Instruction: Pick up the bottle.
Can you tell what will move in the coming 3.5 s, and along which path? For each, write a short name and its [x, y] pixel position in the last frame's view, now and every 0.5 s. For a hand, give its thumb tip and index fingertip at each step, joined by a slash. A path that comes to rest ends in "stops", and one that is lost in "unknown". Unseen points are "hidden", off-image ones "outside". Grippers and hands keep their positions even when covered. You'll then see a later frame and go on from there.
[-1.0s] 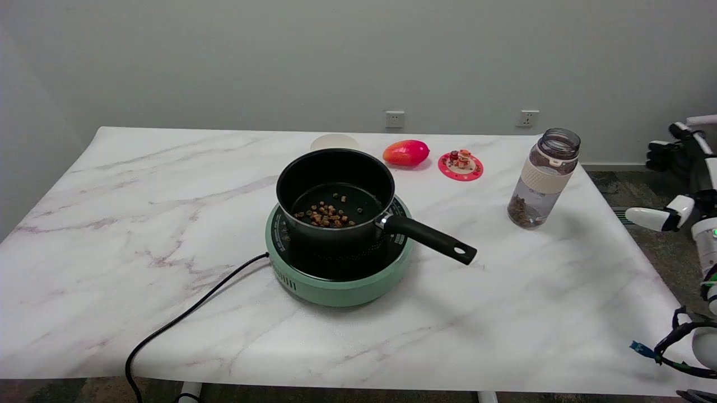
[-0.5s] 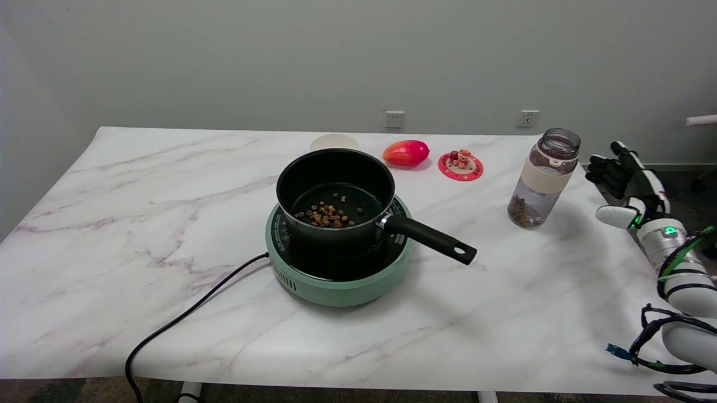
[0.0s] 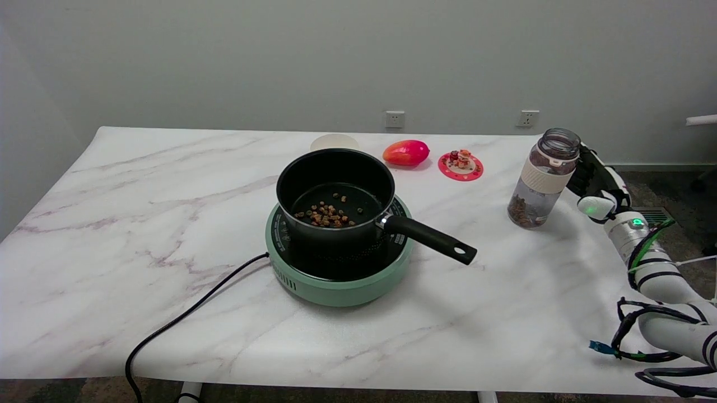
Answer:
clear bottle with beige sleeve: [544, 179] [544, 179] [544, 179] [545, 180] [548, 181] [552, 182] [537, 149] [525, 122]
black and white robot hand: [583, 206]/[572, 140] [577, 206]/[560, 142] [560, 205]/[544, 145] [533, 198]/[534, 145] [520, 191]/[536, 147] [524, 191]/[536, 160] [507, 165]/[517, 126] [494, 143]/[503, 98]

